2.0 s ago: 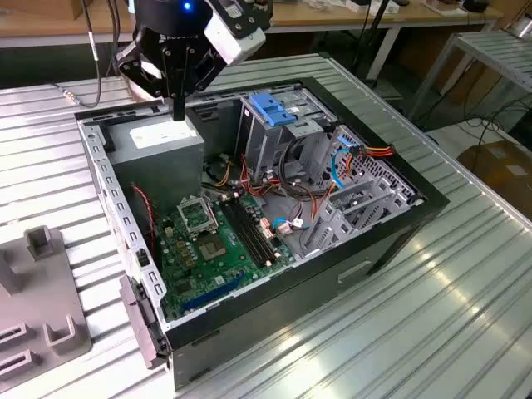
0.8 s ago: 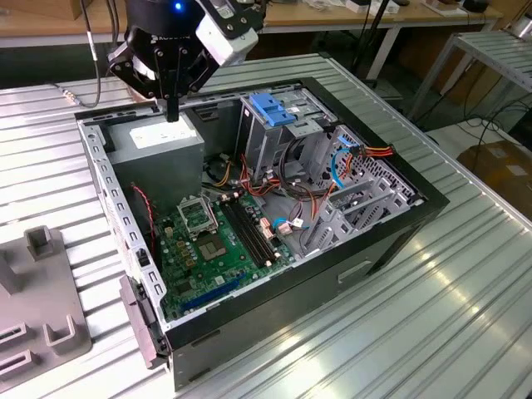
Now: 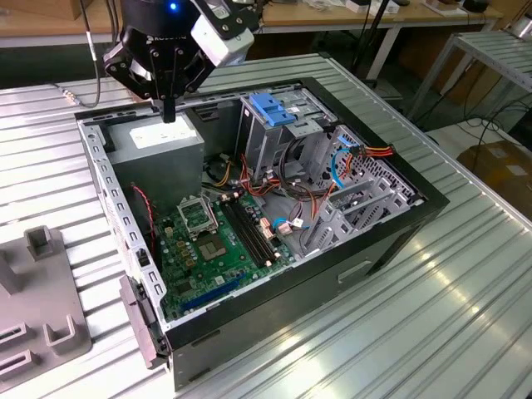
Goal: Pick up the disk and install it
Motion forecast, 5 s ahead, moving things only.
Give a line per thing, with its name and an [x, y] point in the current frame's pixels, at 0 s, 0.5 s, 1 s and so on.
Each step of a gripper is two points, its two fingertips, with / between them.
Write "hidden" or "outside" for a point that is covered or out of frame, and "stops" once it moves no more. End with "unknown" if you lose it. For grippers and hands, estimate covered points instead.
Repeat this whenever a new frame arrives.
gripper: [169, 122]/[169, 122] [166, 122]/[166, 122] [163, 123]/[163, 123] [161, 123]/[161, 123] [159, 124]/[159, 124] [157, 124]/[156, 124] [154, 125]/[154, 125] [152, 125]/[151, 125] [148, 126]/[147, 126] [144, 127]/[144, 127] [140, 128]/[140, 128]

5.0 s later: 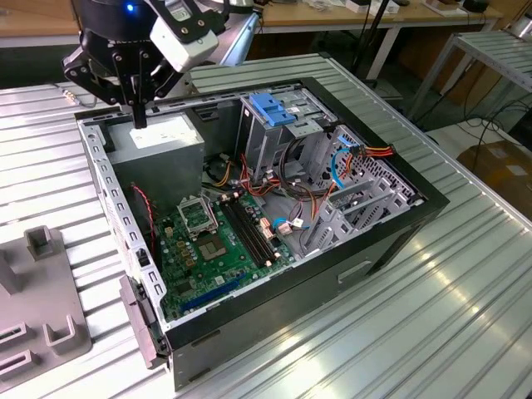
gripper: [140, 128]/[140, 128] [135, 129]/[134, 129] [128, 130]/[128, 130] [126, 131]/[125, 131] [124, 131]/[123, 131] [112, 134]/[112, 134] [97, 137]/[97, 137] [86, 139]/[86, 139] [66, 144]/[66, 144] [53, 146]/[53, 147] [39, 149]/[38, 150]

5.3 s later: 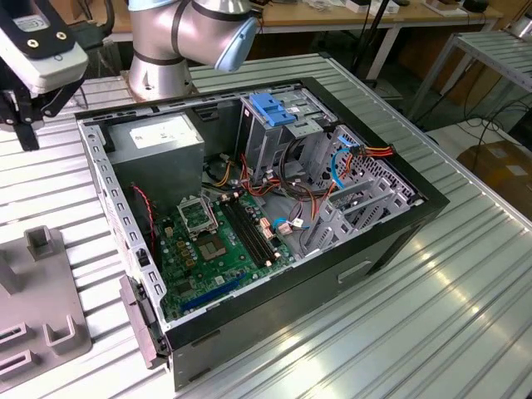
gripper: [27, 152]/[26, 152] outside outside outside outside outside outside stops

